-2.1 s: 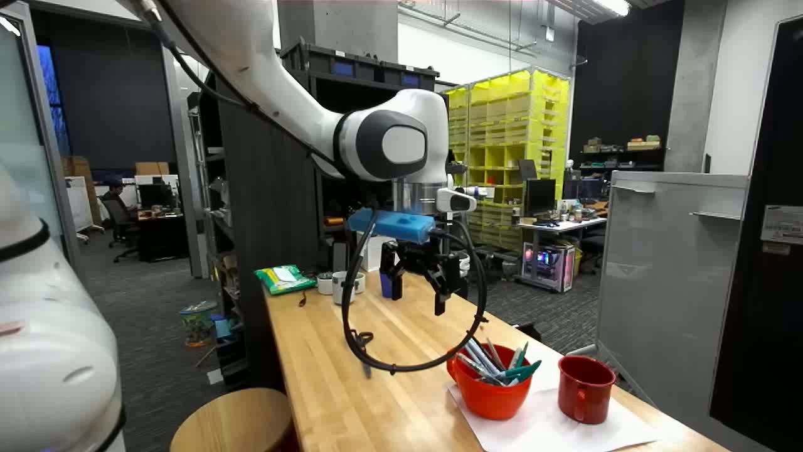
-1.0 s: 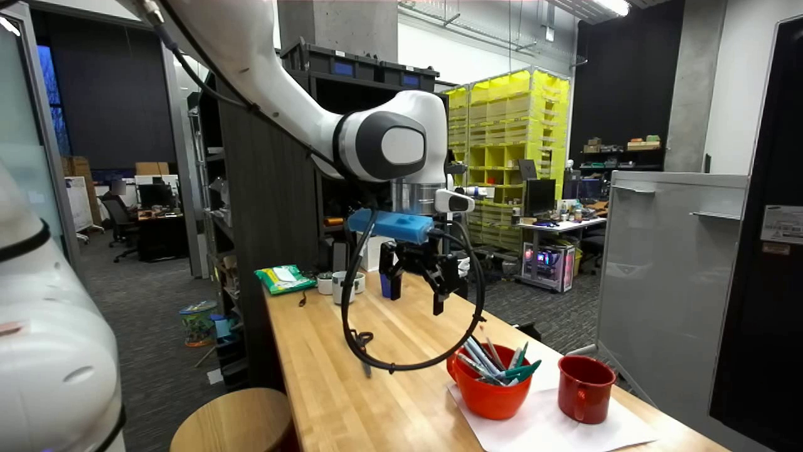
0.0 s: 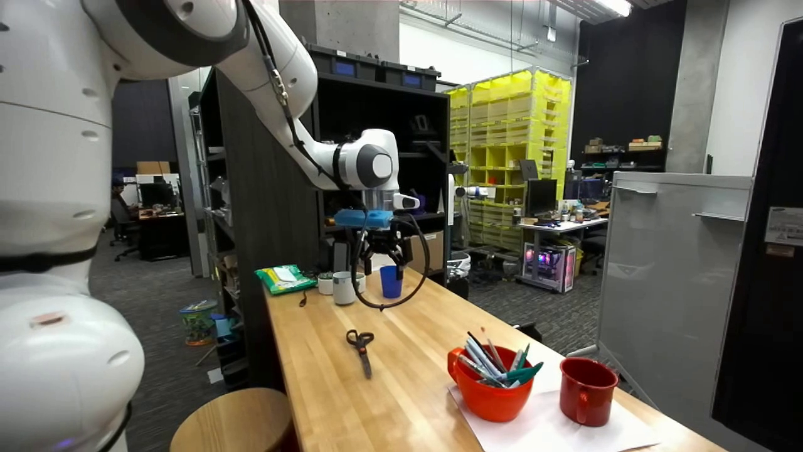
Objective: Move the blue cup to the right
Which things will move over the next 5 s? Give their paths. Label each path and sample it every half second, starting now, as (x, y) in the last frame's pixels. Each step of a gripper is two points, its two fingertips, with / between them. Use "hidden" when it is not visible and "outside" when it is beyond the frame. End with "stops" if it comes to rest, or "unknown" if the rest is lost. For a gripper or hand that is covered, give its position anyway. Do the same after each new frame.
gripper: (399, 280)/(370, 275) (401, 282)/(372, 277) (398, 274)/(370, 270) (390, 270)/(369, 267) (398, 256)/(372, 253) (401, 255)/(377, 252) (397, 262)/(377, 257) (397, 272)/(380, 265) (406, 270)/(390, 264) (407, 278)/(391, 271) (403, 282)/(396, 278)

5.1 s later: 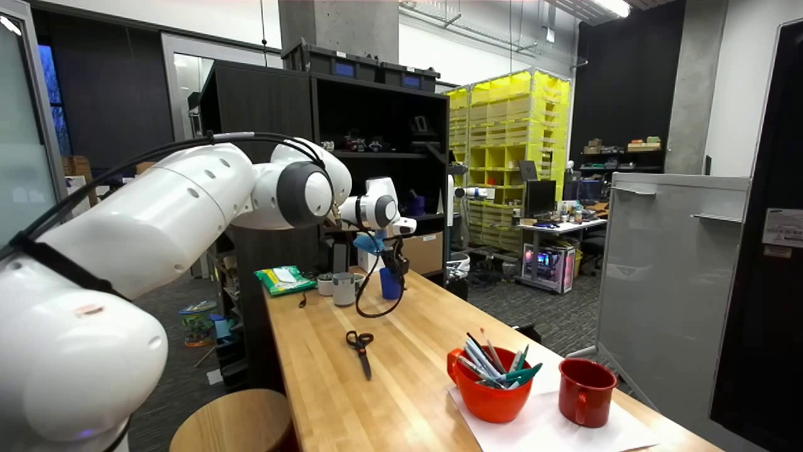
blue cup: (391, 282) (396, 274) (403, 259) (415, 249) (414, 260) (412, 272) (414, 277) (431, 287) (463, 306) (494, 327) (502, 333)
gripper: (402, 282)/(396, 279) (399, 277)/(398, 276) (409, 255)/(408, 255) (421, 245)/(420, 245) (426, 261)/(426, 260) (417, 273)/(417, 272) (417, 273)/(417, 272) (437, 283)/(437, 282) (474, 301)/(473, 300) (513, 326)/(511, 324) (515, 328)/(514, 327)

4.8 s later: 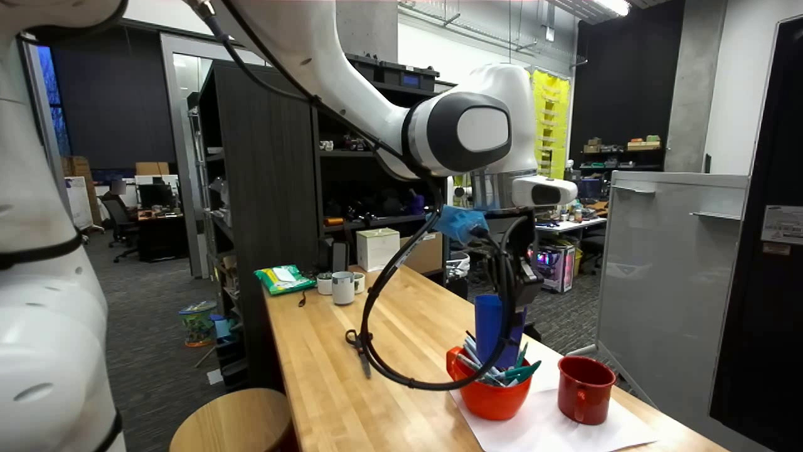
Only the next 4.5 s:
blue cup: (499, 331) (511, 338) (591, 384) (668, 448) hidden hidden hidden hidden hidden hidden
gripper: (515, 328)/(514, 327) (524, 334)/(522, 333) (616, 390)/(613, 387) outside outside outside outside outside (737, 330)/(634, 307) (572, 260)/(524, 249)

